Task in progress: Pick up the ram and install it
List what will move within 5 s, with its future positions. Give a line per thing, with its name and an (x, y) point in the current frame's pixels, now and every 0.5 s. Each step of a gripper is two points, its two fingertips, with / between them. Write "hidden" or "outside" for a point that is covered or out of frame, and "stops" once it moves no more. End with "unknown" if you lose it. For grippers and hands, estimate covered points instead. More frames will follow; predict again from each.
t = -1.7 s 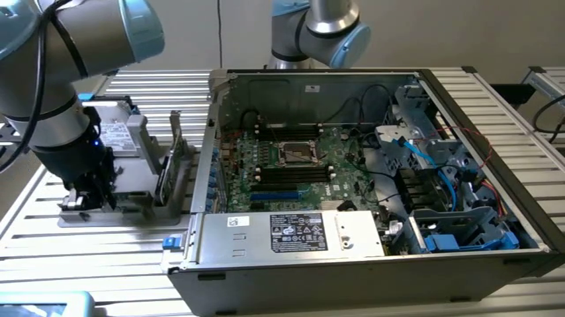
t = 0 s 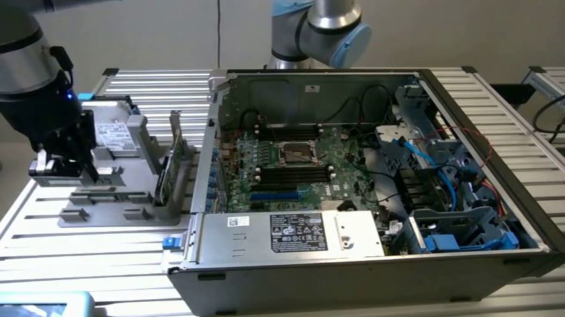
green RAM stick: (79, 178) (83, 168) (86, 158) (89, 148) (97, 136) (105, 124) (116, 113) (132, 106) (151, 105) (169, 104) (187, 103)
gripper: (91, 179)/(90, 181) (93, 169)/(92, 171) (97, 159)/(96, 161) (104, 147)/(103, 149) (112, 135)/(111, 137) (121, 122)/(121, 124) (134, 110)/(133, 112) (150, 104)/(150, 106) (168, 103)/(168, 105) (187, 102)/(186, 104) (205, 102)/(205, 103)

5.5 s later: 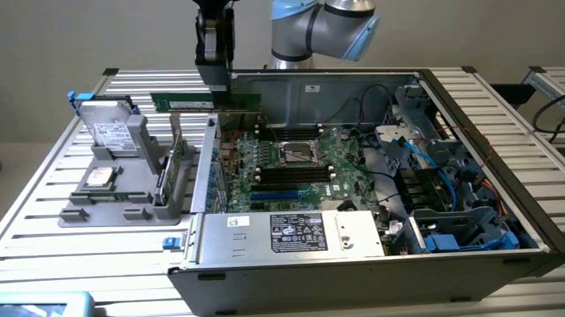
green RAM stick: (206, 103) (224, 102) (242, 101) (257, 100) (272, 98) (285, 97) (291, 94) (295, 92) (301, 92) stops
gripper: (224, 101)/(223, 103) (242, 100)/(242, 102) (260, 100)/(260, 102) (278, 99)/(278, 101) (290, 97)/(291, 99) (301, 95)/(301, 97) (305, 93)/(306, 94) (310, 91)/(311, 92) (317, 91)/(317, 92) (318, 89)/(318, 91) (317, 85)/(317, 87)

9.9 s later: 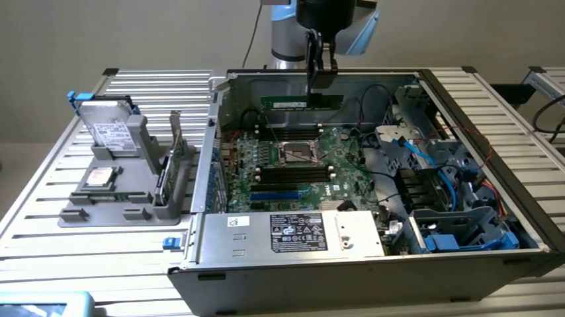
green RAM stick: (302, 103) (301, 107) (301, 110) (300, 114) (300, 117) (300, 121) (299, 125) (299, 131) (299, 136) (298, 140) (298, 144)
gripper: (313, 103)/(313, 104) (313, 106)/(313, 108) (312, 108)/(313, 110) (312, 113)/(312, 114) (312, 116)/(312, 117) (311, 120)/(311, 122) (311, 124)/(311, 126) (311, 130)/(311, 132) (310, 135)/(310, 136) (310, 139)/(310, 140) (309, 143)/(310, 145)

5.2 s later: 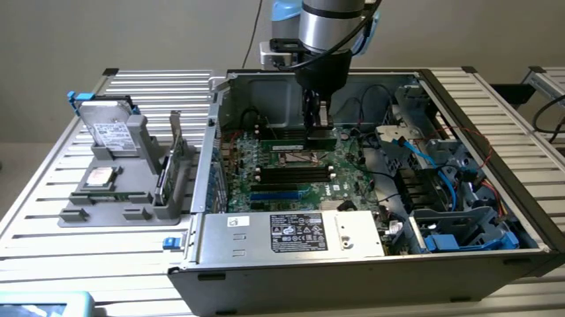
green RAM stick: (298, 145) (298, 148) (298, 151) (298, 154) (298, 156) (298, 157) (298, 159) (298, 160) stops
gripper: (309, 145)/(309, 146) (309, 148)/(309, 150) (308, 151)/(308, 153) (308, 153)/(308, 155) (308, 155)/(309, 156) (308, 157)/(308, 158) (308, 158)/(308, 160) (308, 159)/(308, 161) (308, 161)/(308, 163) stops

